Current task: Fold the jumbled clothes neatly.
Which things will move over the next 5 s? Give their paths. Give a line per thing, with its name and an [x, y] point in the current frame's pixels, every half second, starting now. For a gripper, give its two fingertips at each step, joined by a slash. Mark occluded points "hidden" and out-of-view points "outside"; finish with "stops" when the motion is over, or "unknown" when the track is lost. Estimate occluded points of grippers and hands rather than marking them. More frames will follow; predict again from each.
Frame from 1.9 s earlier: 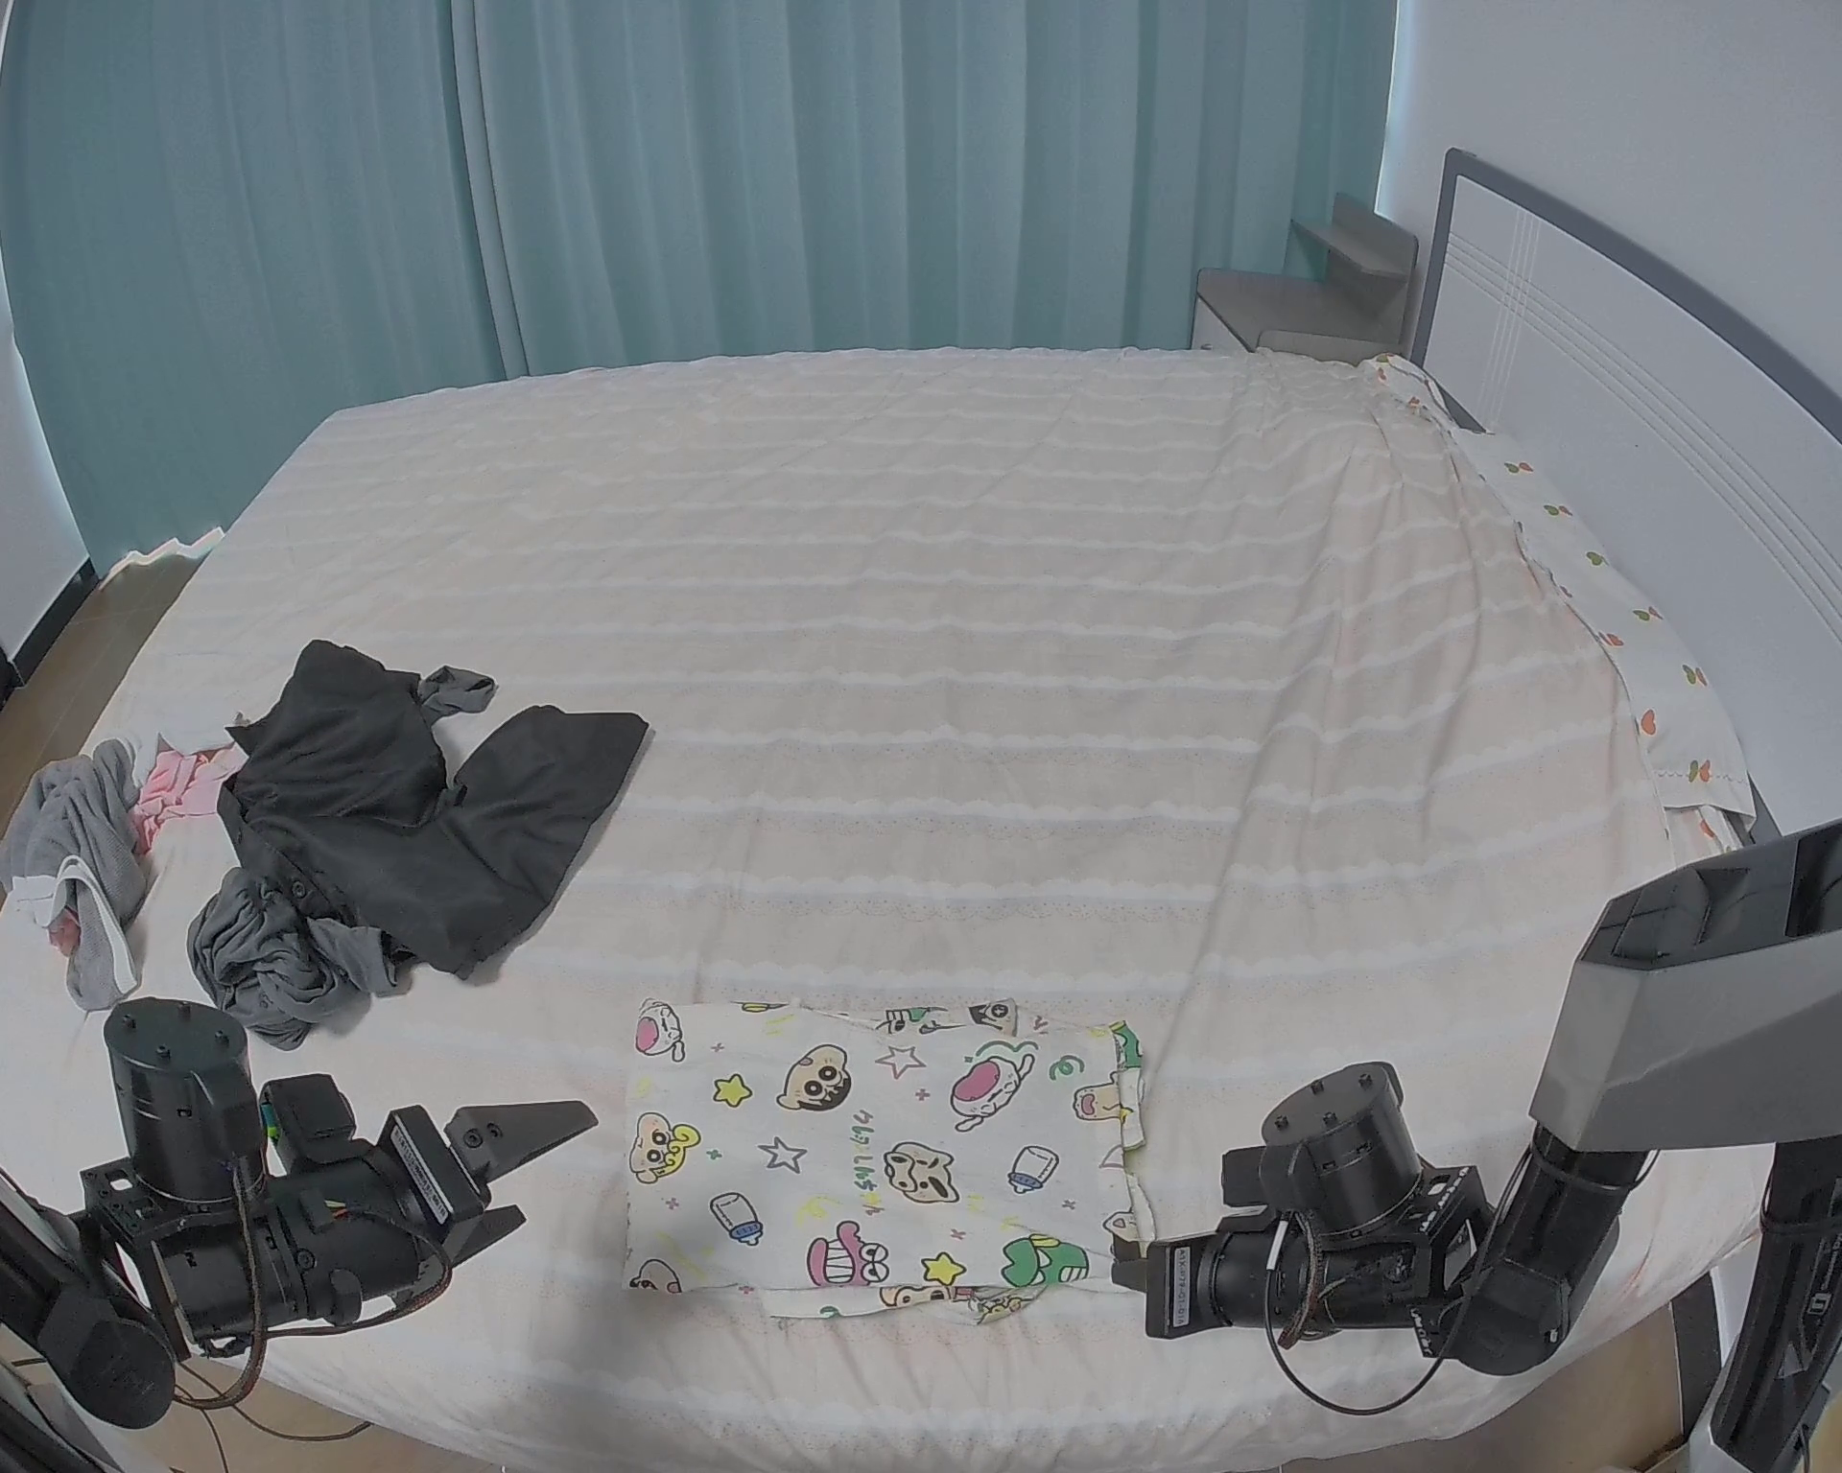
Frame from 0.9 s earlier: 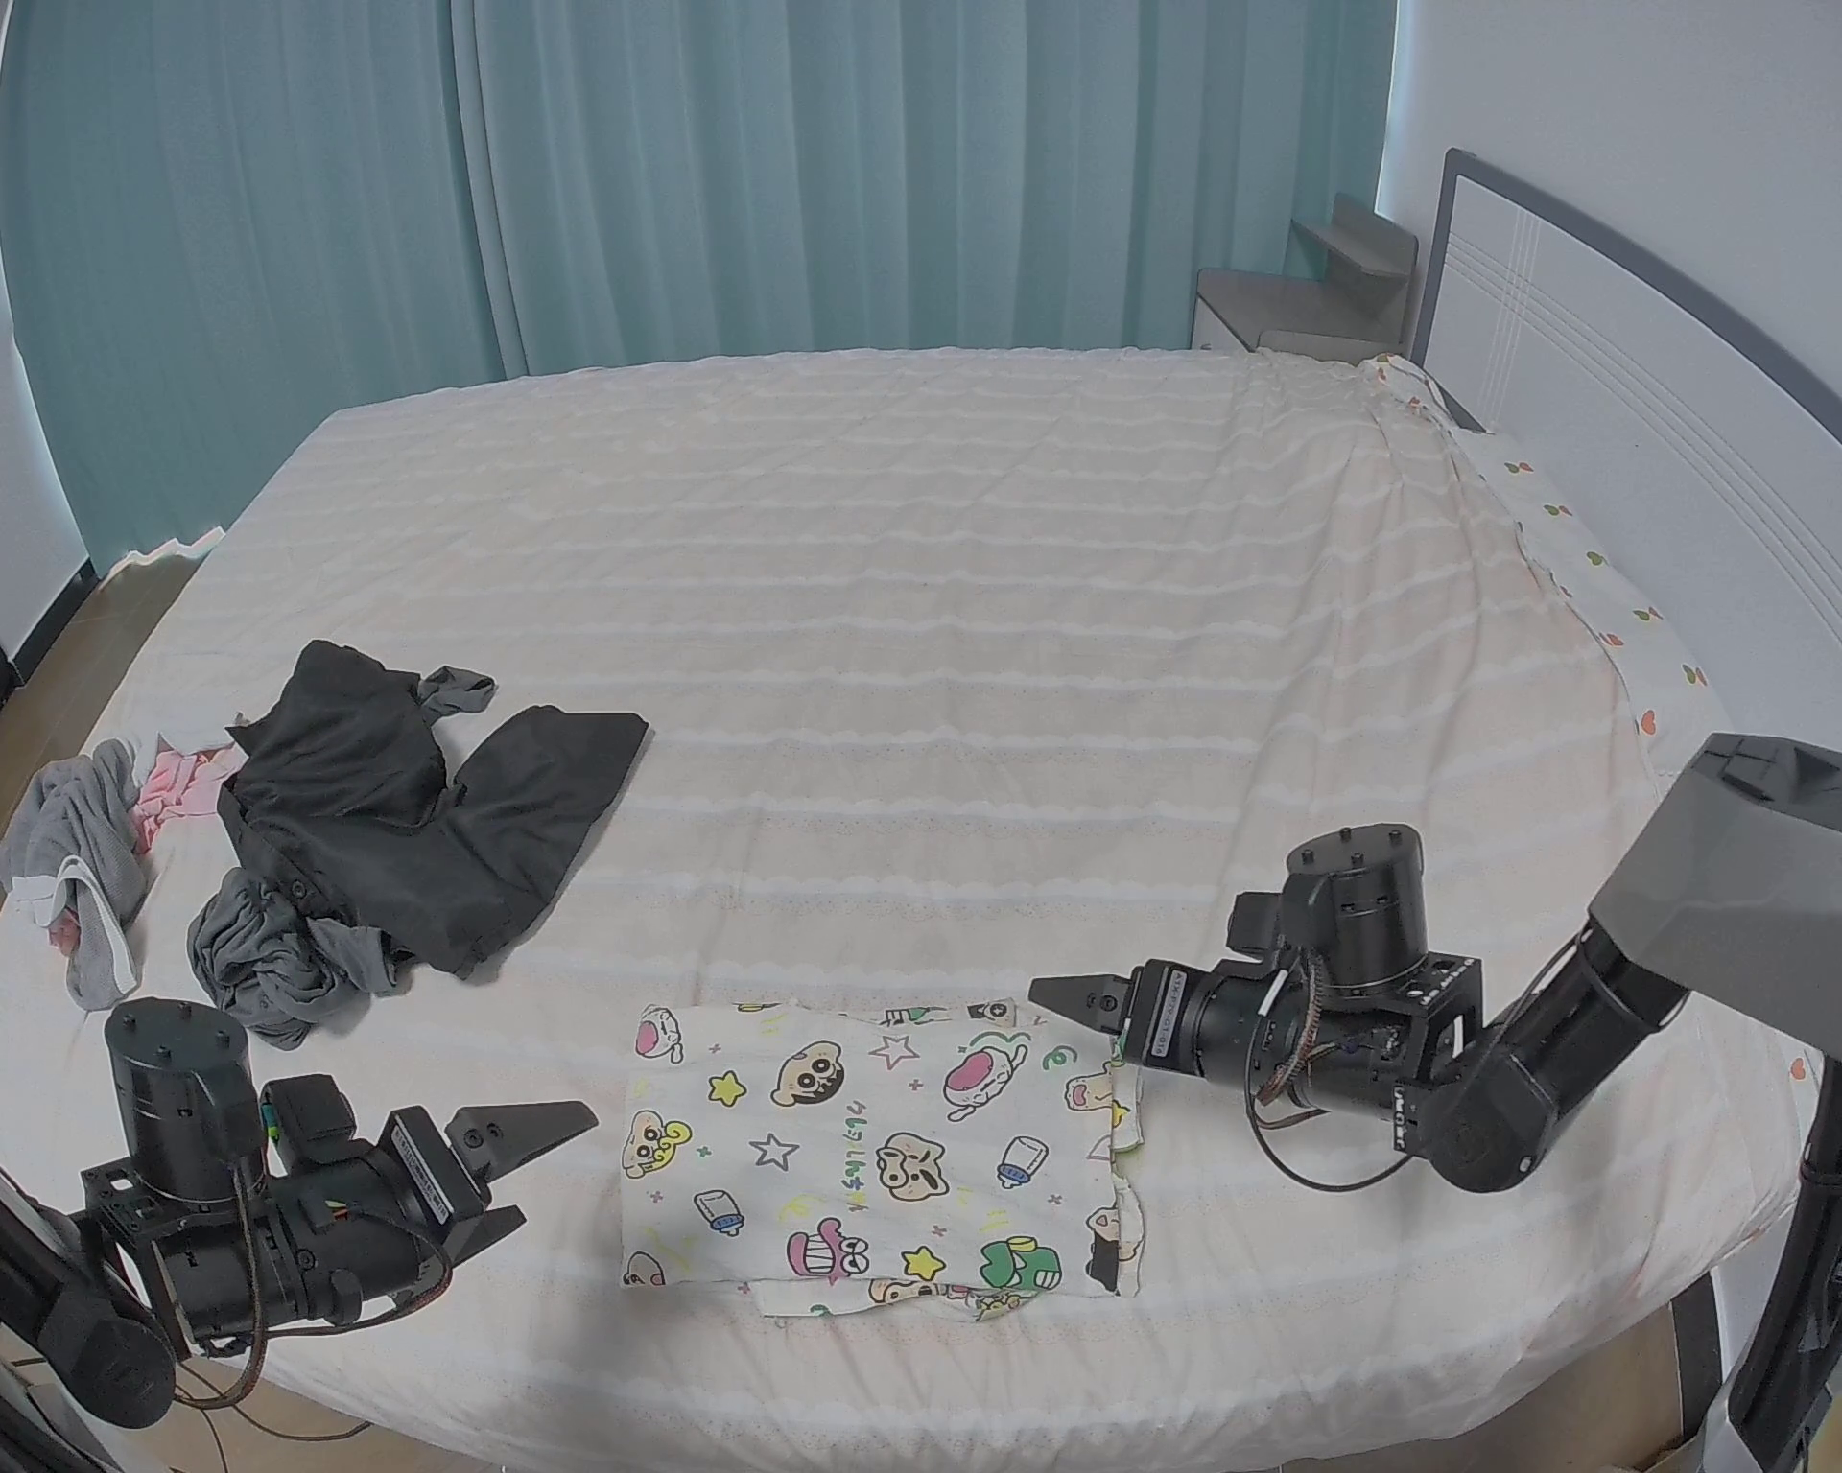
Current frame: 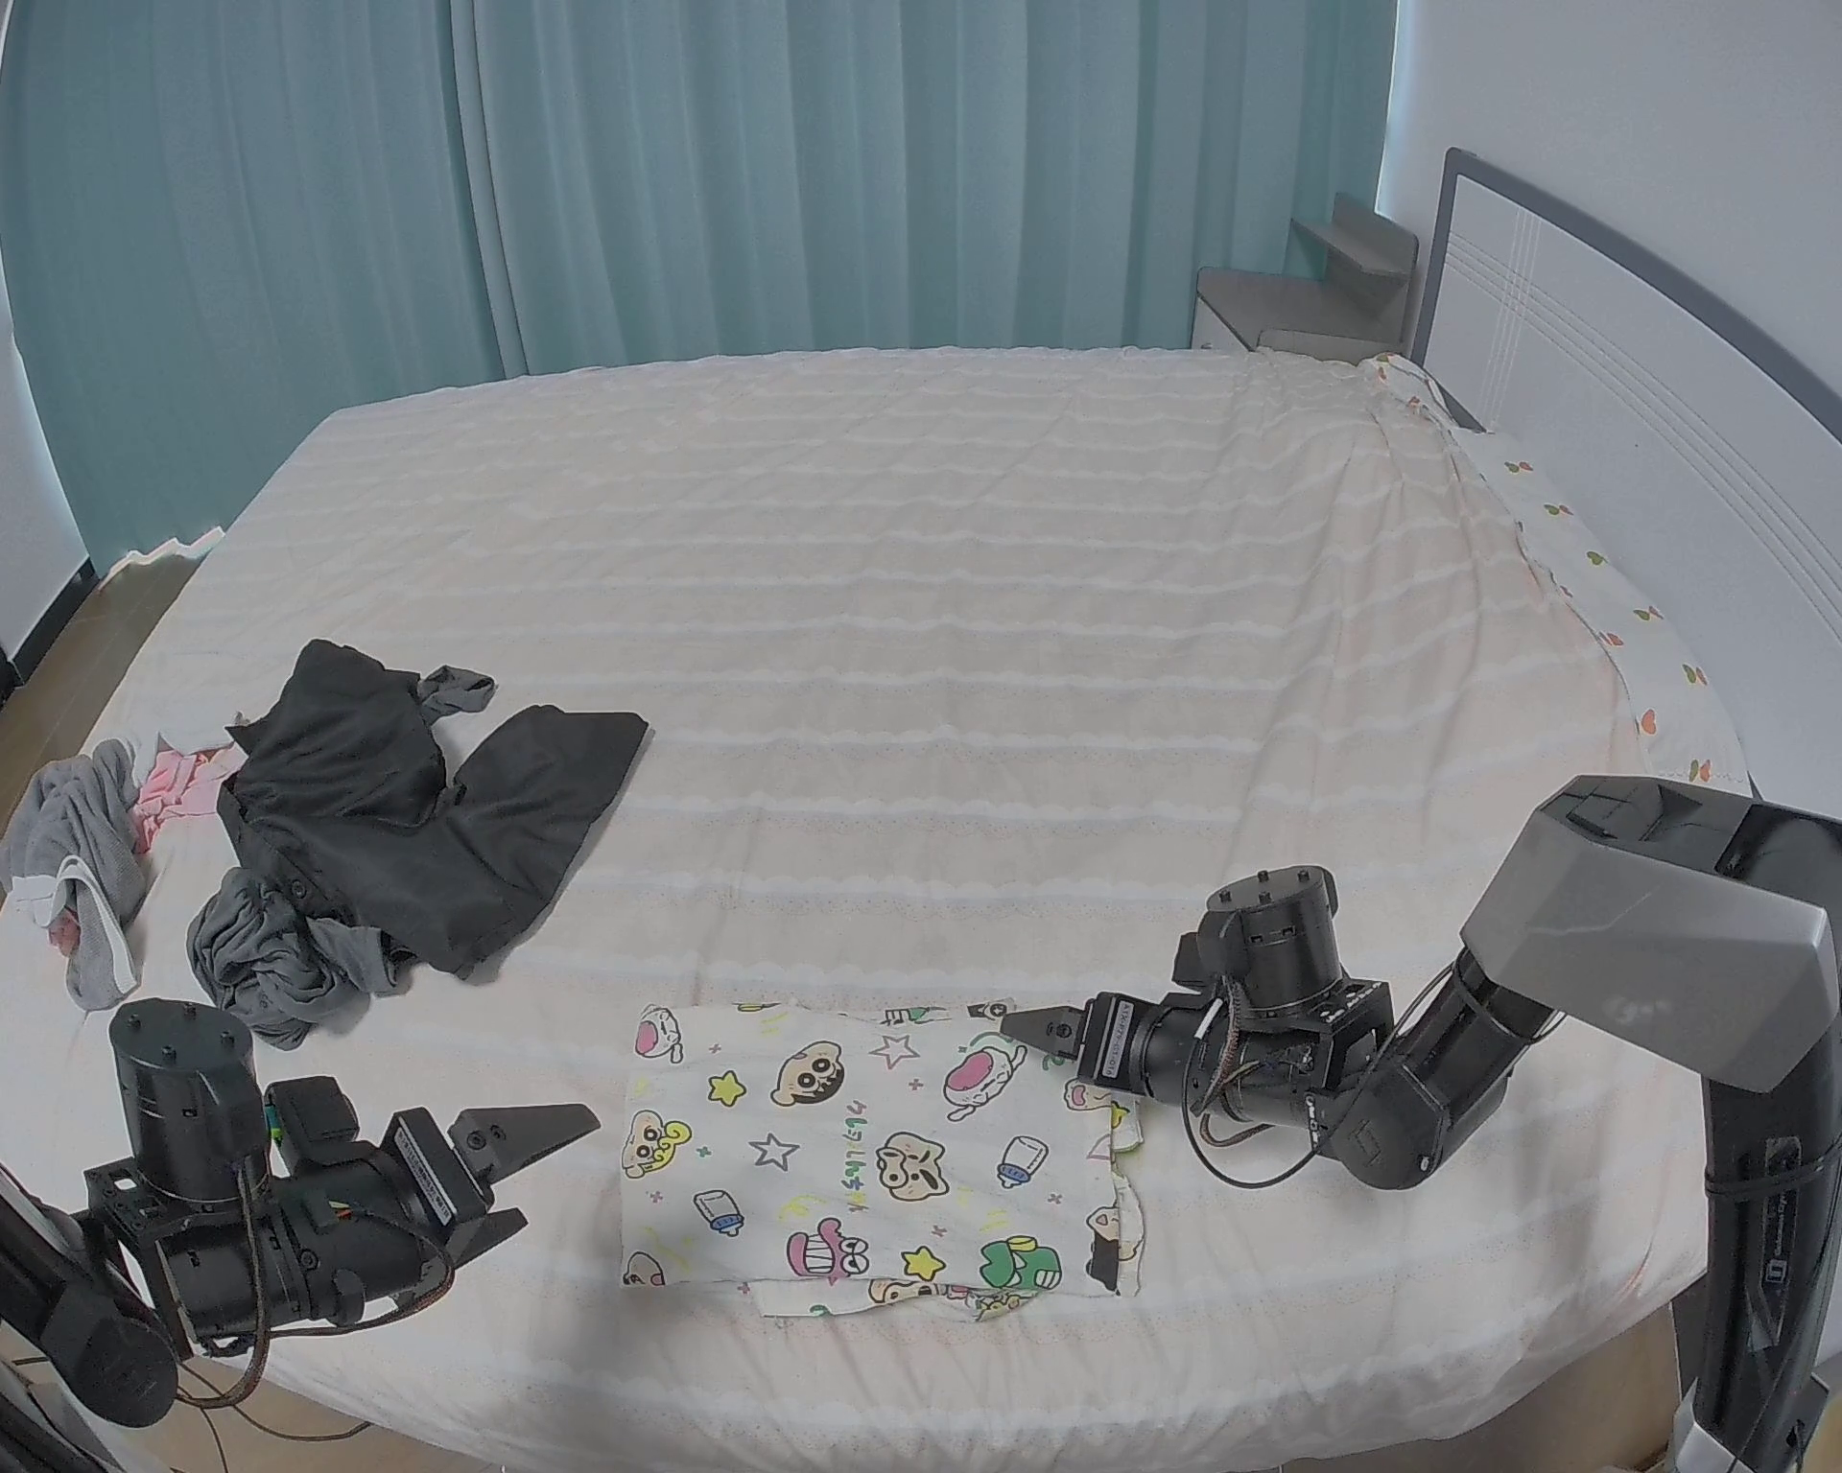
robot's left gripper: [518, 1213]/[583, 1120] [516, 1211]/[581, 1117] [514, 1209]/[578, 1115] [513, 1209]/[577, 1115] [513, 1209]/[577, 1115] [513, 1209]/[577, 1115] [513, 1210]/[577, 1116] [513, 1209]/[577, 1115] [514, 1212]/[579, 1118] [519, 1192]/[588, 1096] [570, 1172]/[675, 1123]
robot's right gripper: [1006, 1009]/[1114, 1038] [1035, 1029]/[1065, 1036] [1083, 998]/[1087, 999] [1108, 981]/[1112, 982] [1123, 988]/[1132, 992] [1092, 1020]/[1198, 1055] [1038, 1160]/[1155, 1170] [1099, 1214]/[1104, 1214] [1146, 1212]/[1151, 1212] [1105, 1217]/[1217, 1213] [1072, 1104]/[1177, 1114]

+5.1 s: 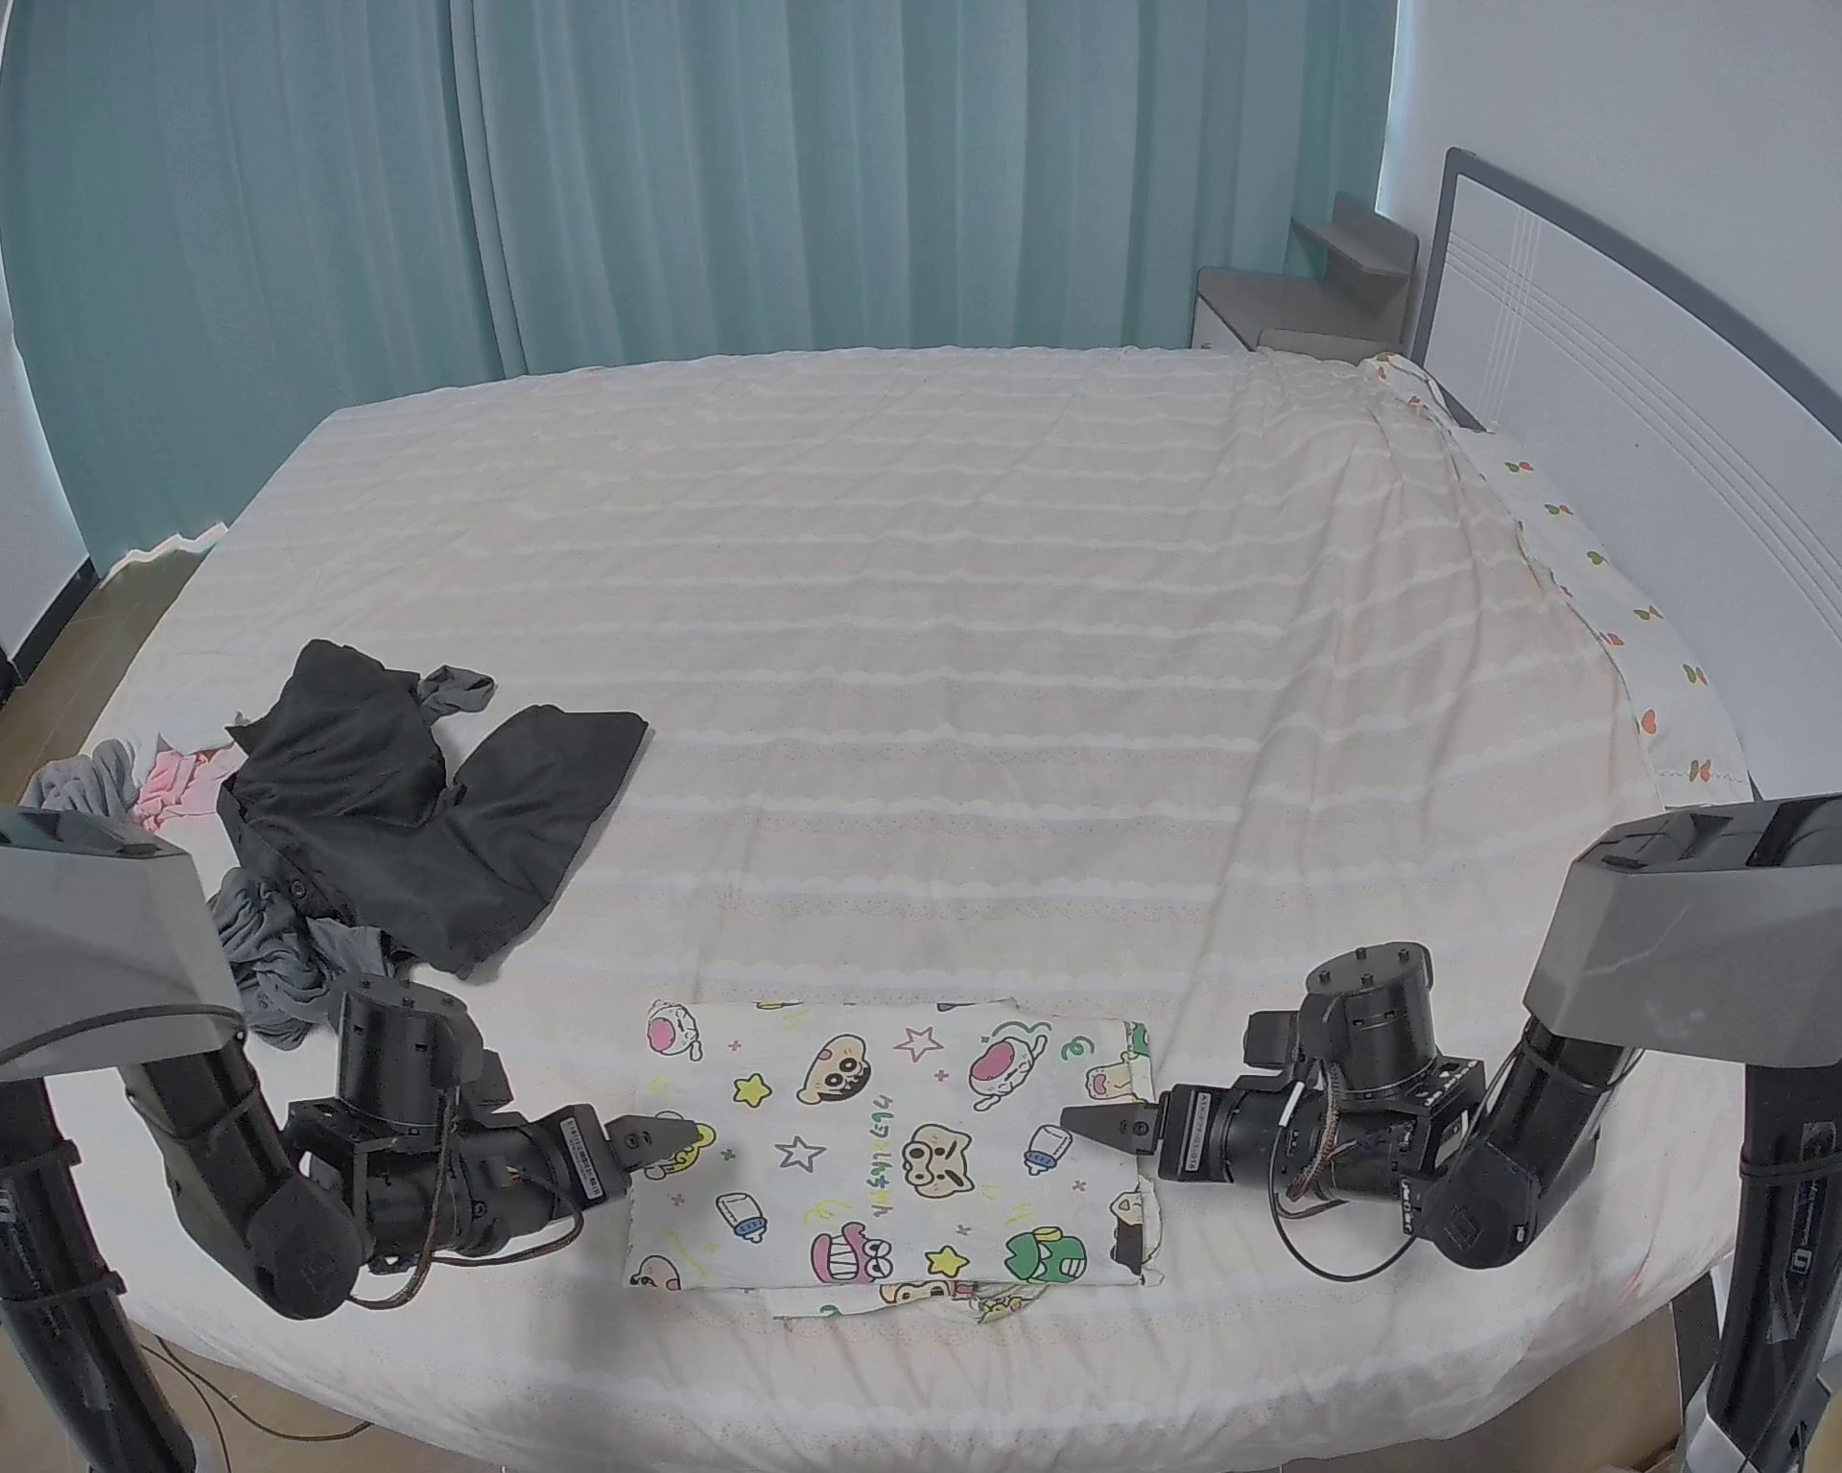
robot's left gripper: [583, 1174]/[688, 1129] [622, 1155]/[724, 1110] [655, 1137]/[746, 1093] [716, 1142]/[722, 1139] [722, 1142]/[728, 1139] [717, 1115]/[723, 1111] [713, 1111]/[719, 1107] [711, 1109]/[717, 1105] [703, 1113]/[709, 1110] [698, 1121]/[704, 1117] [694, 1131]/[700, 1127]
robot's right gripper: [1064, 1101]/[1168, 1111] [1038, 1111]/[1141, 1120] [1035, 1112]/[1137, 1120] [1004, 1135]/[1108, 1140] [1037, 1134]/[1043, 1134] stops

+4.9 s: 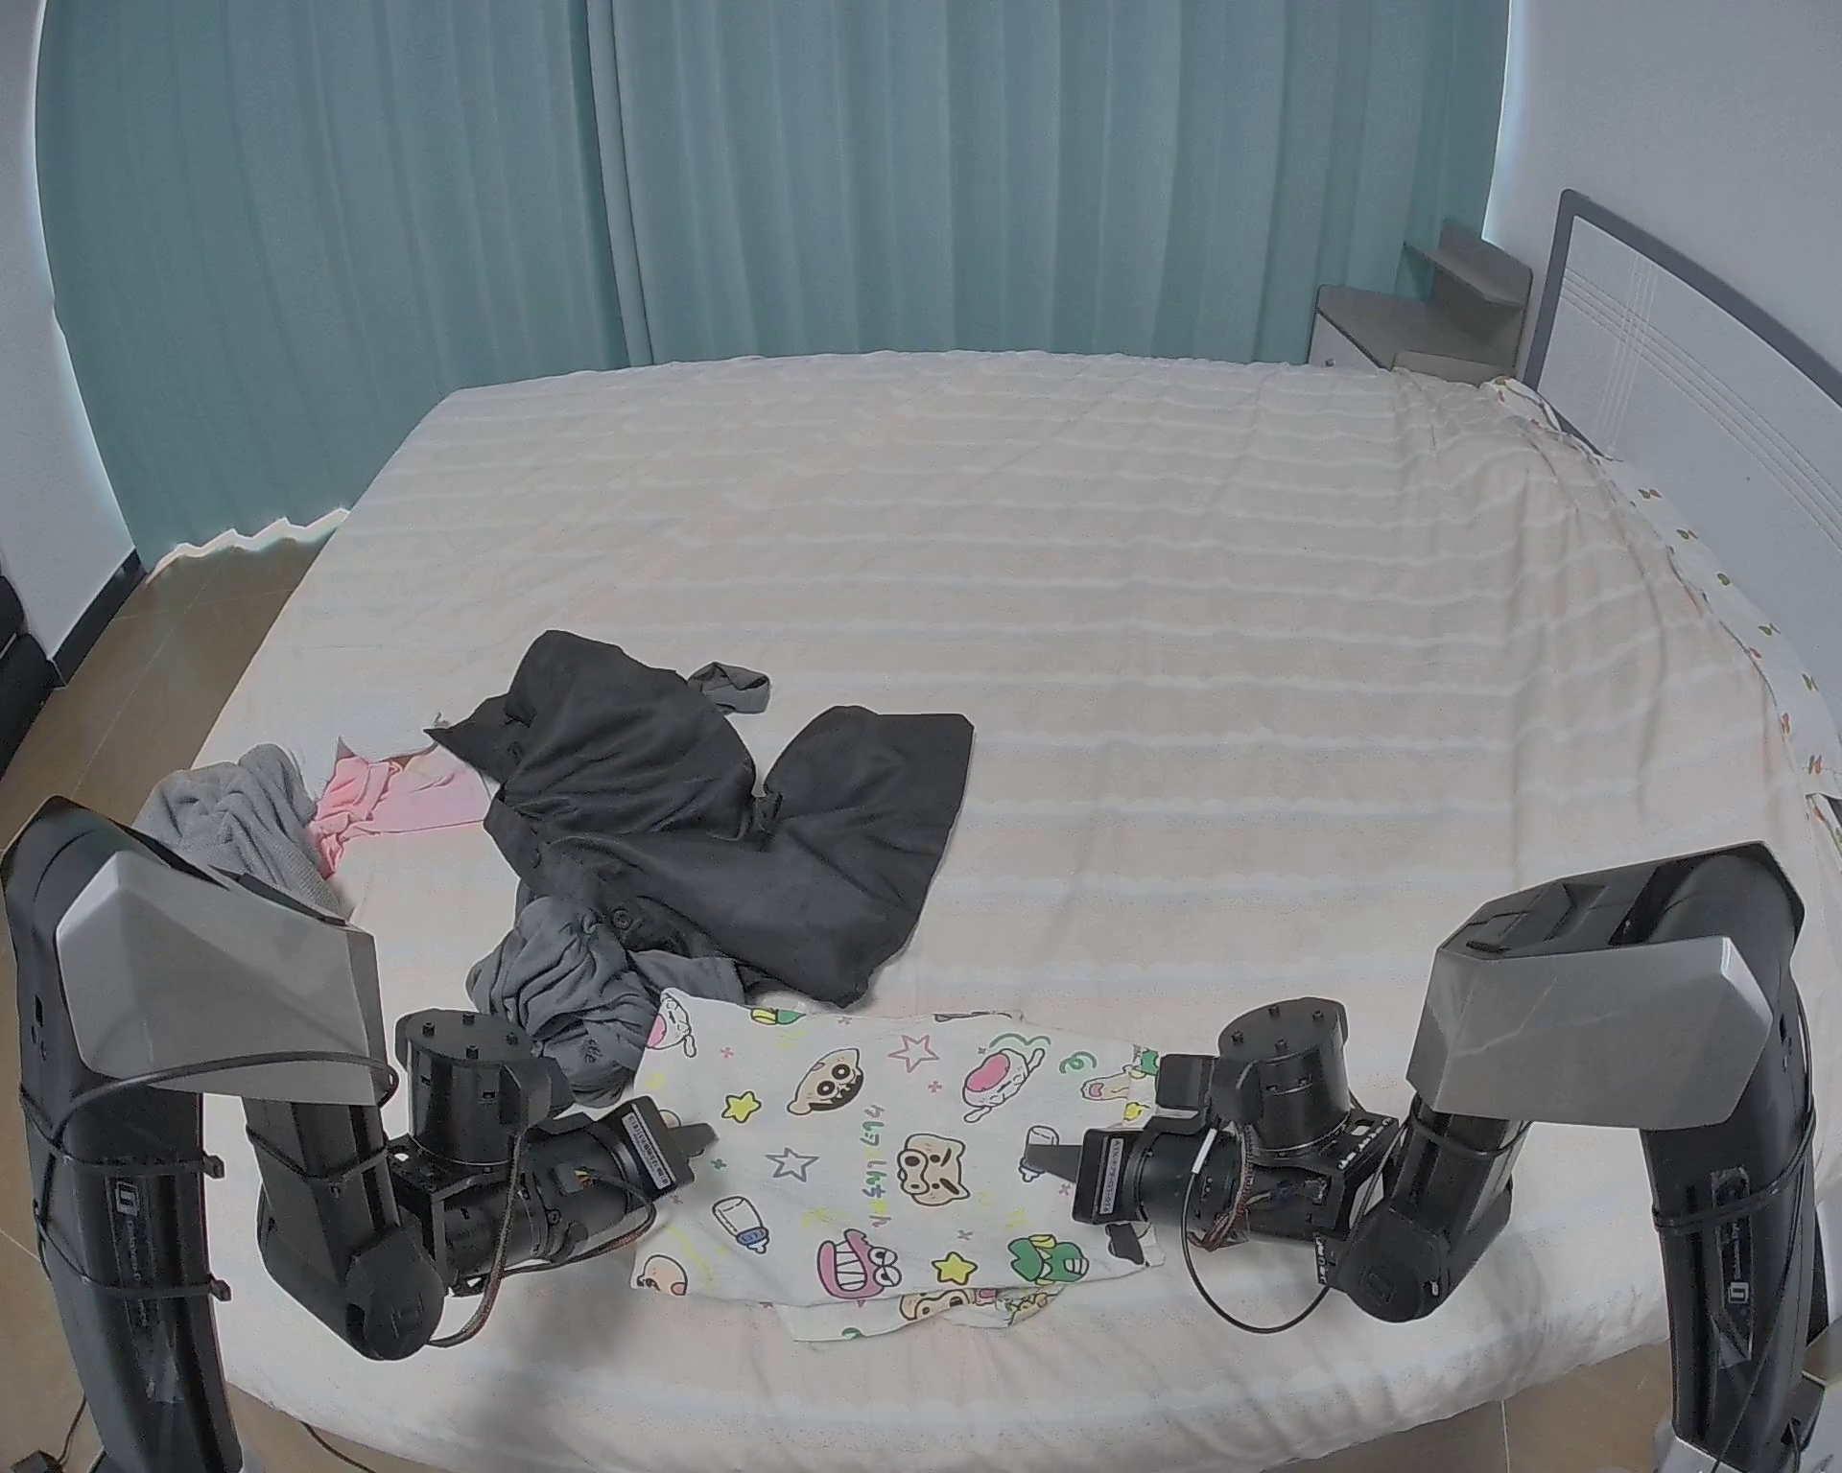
robot's left gripper: [693, 1128]/[699, 1125] [667, 1165]/[733, 1127] [625, 1146]/[716, 1090] [644, 1135]/[731, 1073] [681, 1239]/[782, 1197] [674, 1236]/[775, 1194] [663, 1193]/[760, 1146] [576, 1082]/[680, 1033] [345, 1062]/[462, 1019] [81, 1094]/[174, 1059] outside
robot's right gripper: [1032, 1136]/[1038, 1136] [1022, 1139]/[1052, 1139] [1039, 1066]/[1141, 1075] [1030, 987]/[1137, 1003] [989, 1032]/[1096, 1050] [1000, 1007]/[1111, 1027] [990, 1207]/[1110, 1202] [1144, 1121]/[1265, 1119] [1428, 1104]/[1524, 1096] [1689, 1019]/[1743, 1034] [1817, 1101]/outside

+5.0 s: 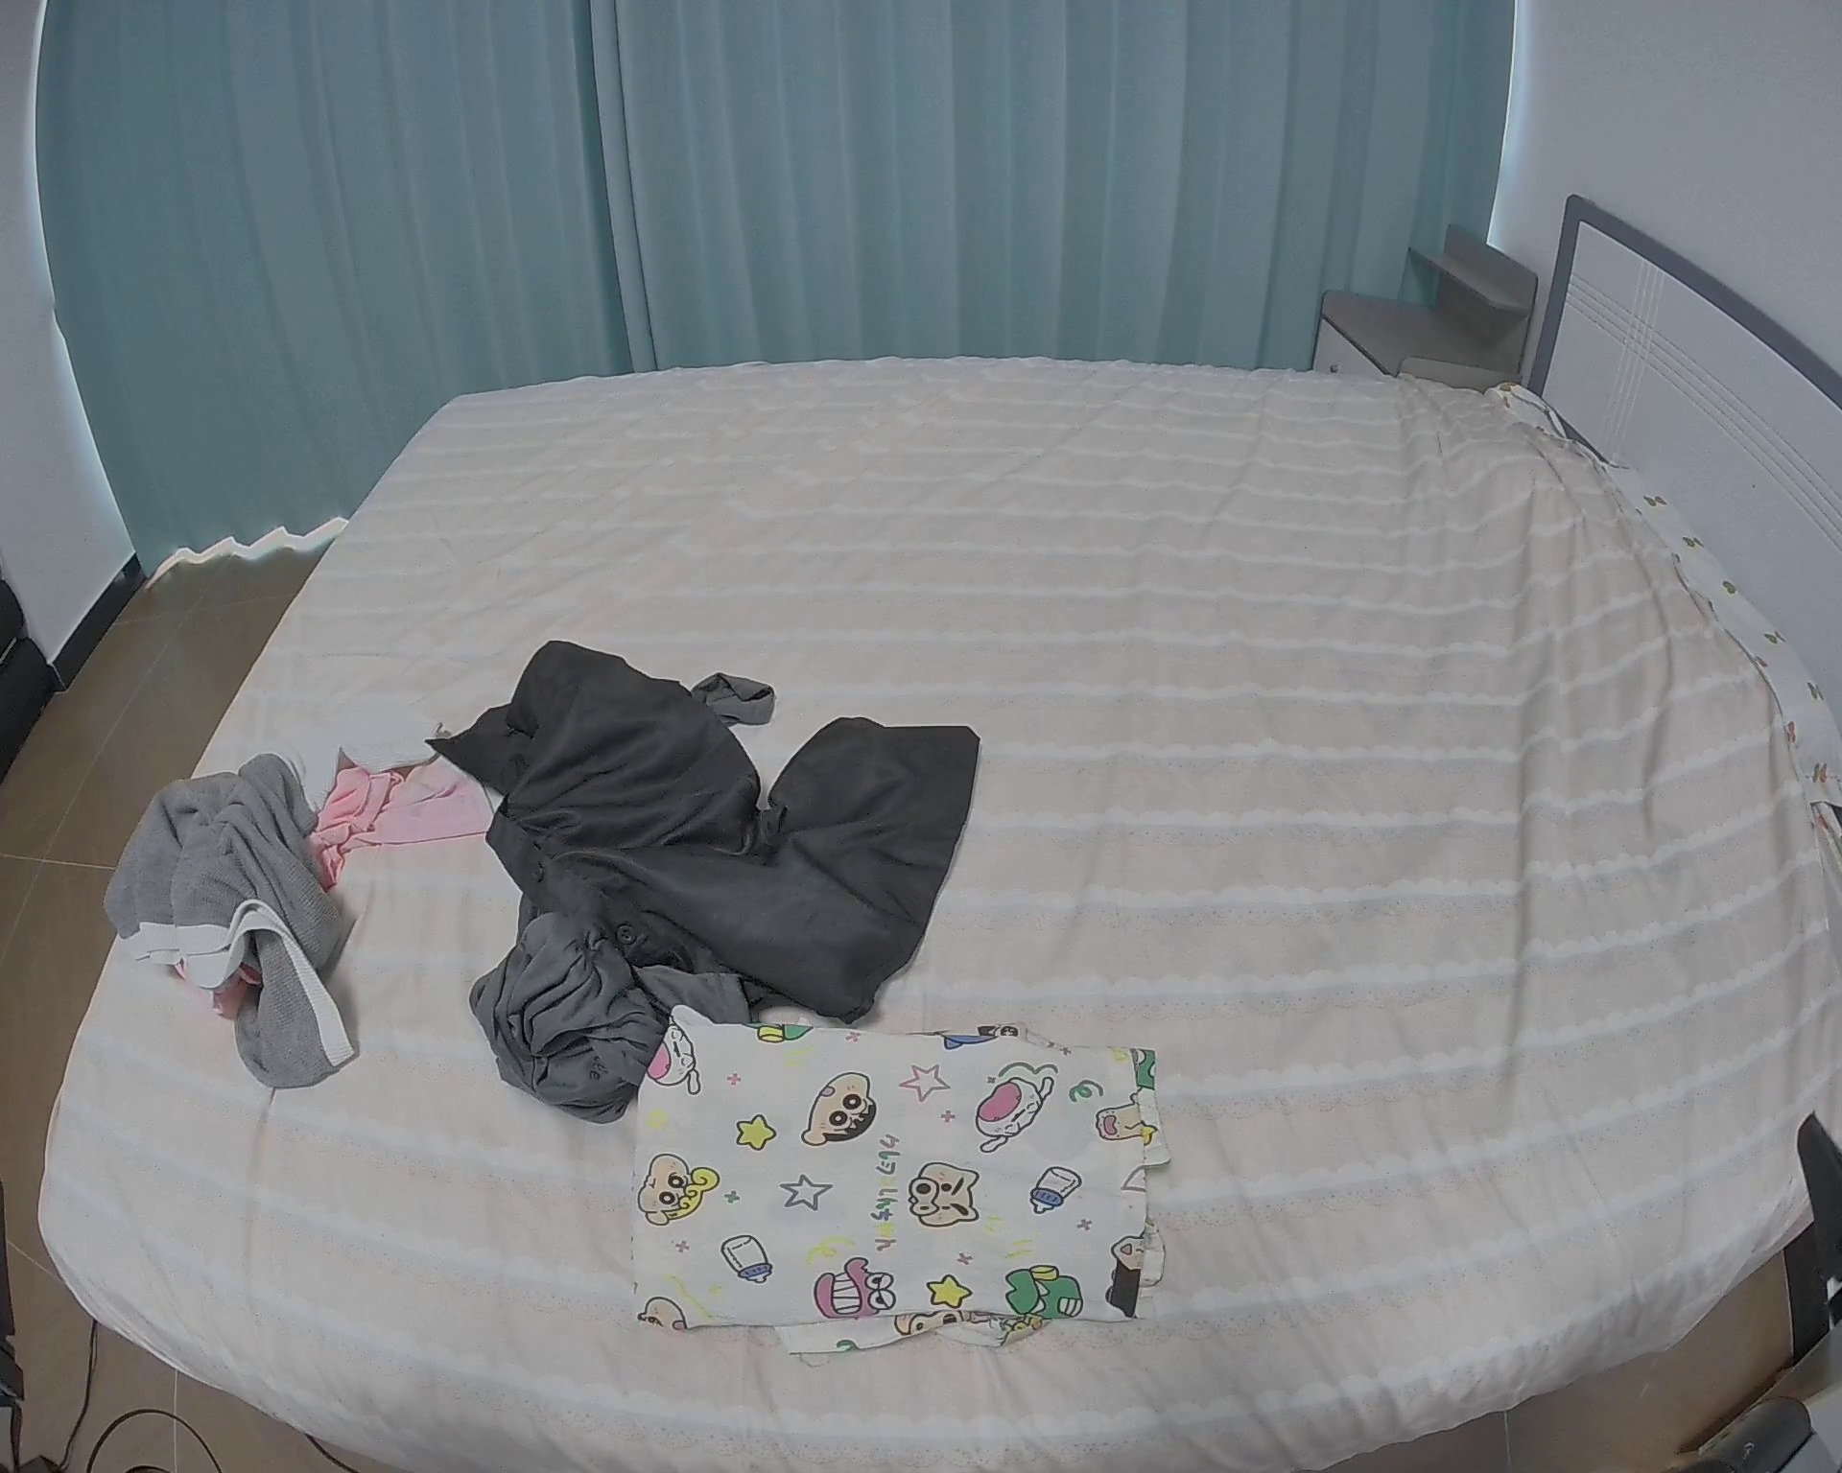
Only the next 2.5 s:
robot's left gripper: outside outside/[65, 1180] [102, 1235]/[237, 1327] [89, 1235]/[221, 1315] stops
robot's right gripper: [1817, 1101]/outside [1749, 1224]/outside [1734, 1234]/[1832, 1164] stops

